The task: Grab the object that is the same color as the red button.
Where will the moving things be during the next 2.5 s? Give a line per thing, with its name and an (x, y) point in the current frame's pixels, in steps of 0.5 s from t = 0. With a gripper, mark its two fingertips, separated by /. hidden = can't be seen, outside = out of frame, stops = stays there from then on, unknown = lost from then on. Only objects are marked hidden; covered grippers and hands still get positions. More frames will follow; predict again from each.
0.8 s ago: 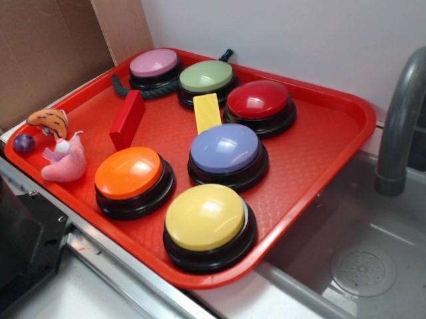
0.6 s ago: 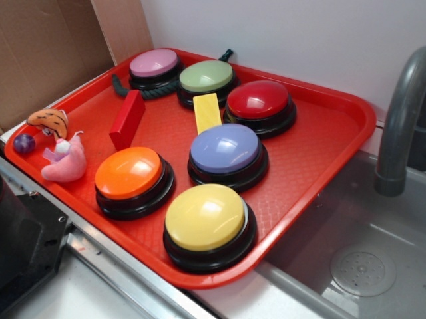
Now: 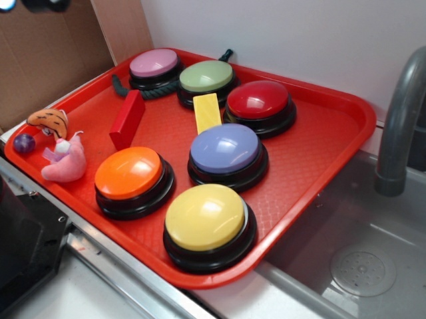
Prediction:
red rectangular block: (127, 120) (127, 120) (127, 120) (125, 115) (115, 90) (106, 65)
robot's right gripper: (11, 14)/(54, 13) (49, 60)/(100, 55) (85, 107)/(134, 101) (117, 134)/(154, 131) (116, 131)/(140, 129) (100, 89)/(122, 92)

